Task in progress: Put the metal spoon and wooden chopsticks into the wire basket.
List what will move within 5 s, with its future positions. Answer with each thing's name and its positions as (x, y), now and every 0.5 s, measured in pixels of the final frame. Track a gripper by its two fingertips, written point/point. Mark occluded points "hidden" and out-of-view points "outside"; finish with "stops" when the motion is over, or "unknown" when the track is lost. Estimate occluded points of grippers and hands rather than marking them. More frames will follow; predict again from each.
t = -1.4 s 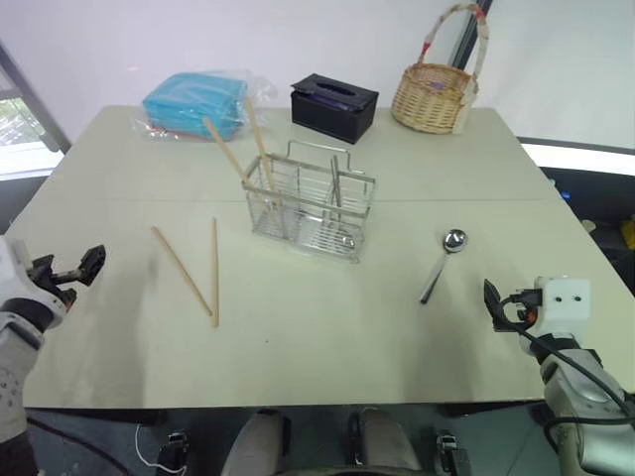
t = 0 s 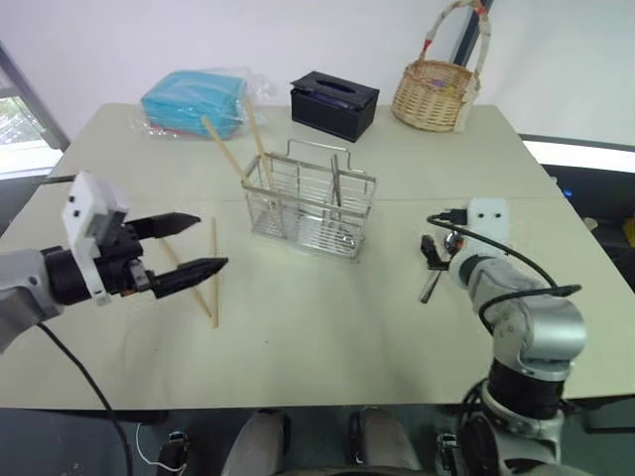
metal spoon: (443, 264) (447, 241) (451, 212) (454, 182) (397, 150) (332, 165) (344, 197) (356, 195) (362, 195) (370, 197) (371, 197)
wooden chopstick: (183, 271) (179, 273) (175, 275) (171, 278) (171, 278) (171, 278) (171, 278) (178, 273) (184, 270) (190, 269) (176, 234)
wooden chopstick: (215, 273) (212, 274) (207, 275) (202, 277) (202, 277) (202, 277) (202, 277) (210, 274) (215, 271) (222, 269) (223, 269)
wooden chopstick: (238, 166) (233, 167) (227, 168) (220, 170) (220, 169) (220, 168) (244, 165) (257, 162) (264, 161) (274, 162) (274, 161)
left gripper: (228, 260)/(200, 219) (238, 261)/(212, 218) (242, 253)/(215, 210) (245, 245)/(218, 202) (240, 234)/(210, 192) (233, 223)/(198, 182) (229, 212)/(193, 176) (144, 135)/(97, 147) (162, 231)/(134, 230) (183, 229)/(157, 232) (157, 196)/(148, 198)
right gripper: (426, 238)/(470, 243) (428, 223)/(462, 225) (441, 196)/(462, 197) (454, 169)/(462, 169) (392, 125)/(401, 123) (323, 119)/(333, 116) (335, 111)/(373, 116) (367, 203)/(383, 152) (368, 264)/(381, 216) (362, 257)/(383, 212) (368, 245)/(392, 204)

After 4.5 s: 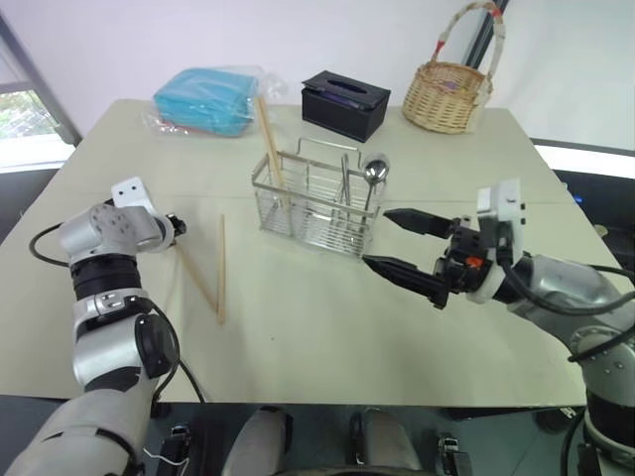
wooden chopstick: (190, 269) (176, 234) (142, 91) (237, 88) (276, 107) (268, 141) (268, 148) stops
wooden chopstick: (222, 269) (223, 269) (224, 268) (221, 269) (219, 269) (216, 270) (215, 270) (215, 270) (194, 217) (160, 130) (218, 81)
left gripper: (183, 229)/(157, 232) (157, 196)/(148, 198) (105, 31)/(95, 33) (223, 10)/(214, 10) (264, 18)/(246, 21) (224, 7)/(182, 17) (216, 153)/(175, 150) (231, 220)/(196, 216) (200, 175)/(175, 174) (141, 87)/(130, 88) (189, 15)/(180, 14)
right gripper: (362, 257)/(383, 212) (368, 245)/(392, 204) (376, 240)/(402, 204) (388, 238)/(420, 207) (393, 231)/(428, 203) (387, 227)/(420, 197) (376, 231)/(406, 199) (371, 238)/(400, 208) (372, 238)/(403, 208) (376, 234)/(408, 203) (379, 234)/(410, 205)

